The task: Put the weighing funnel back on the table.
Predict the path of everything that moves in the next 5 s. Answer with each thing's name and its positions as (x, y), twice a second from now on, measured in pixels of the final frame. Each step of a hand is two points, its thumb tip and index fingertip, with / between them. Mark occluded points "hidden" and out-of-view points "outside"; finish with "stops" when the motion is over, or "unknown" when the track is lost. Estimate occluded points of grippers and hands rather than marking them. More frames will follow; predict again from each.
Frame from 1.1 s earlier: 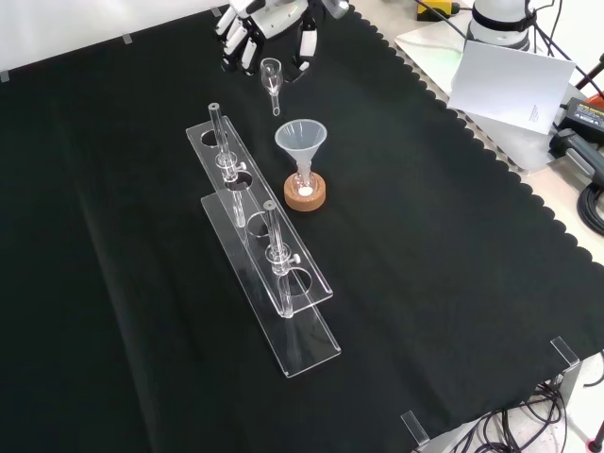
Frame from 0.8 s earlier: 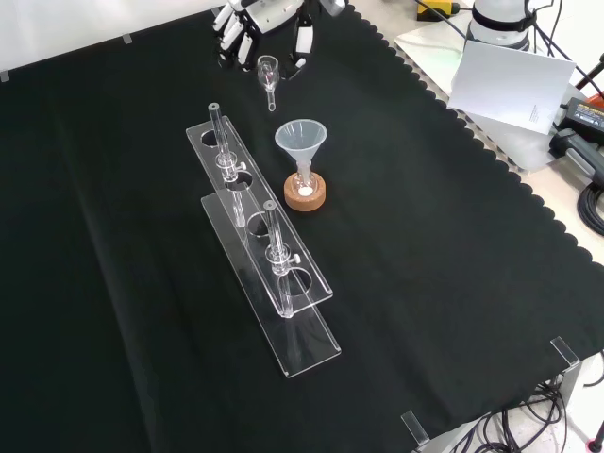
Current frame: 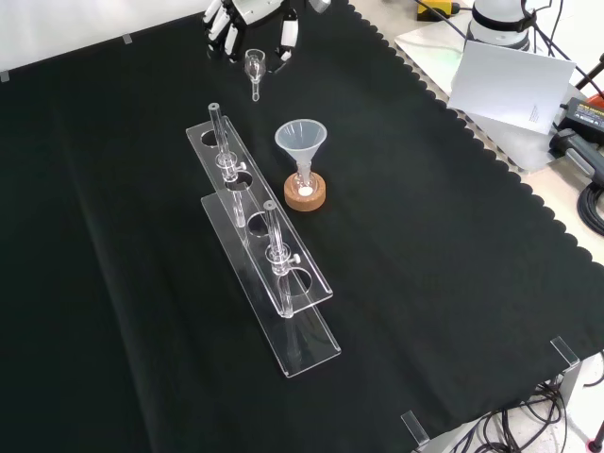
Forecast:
glass weighing funnel: (255, 71) (242, 65) (232, 104) (230, 116) (226, 130) (224, 140) (222, 143) (224, 147) stops
white and black robot hand: (270, 71)/(235, 62) (258, 65)/(222, 57) (247, 104)/(214, 98) (245, 115)/(212, 109) (242, 129)/(210, 125) (239, 138)/(207, 133) (238, 142)/(206, 137) (240, 145)/(207, 141) (243, 149)/(209, 144) (243, 144)/(186, 141) (244, 131)/(180, 124)

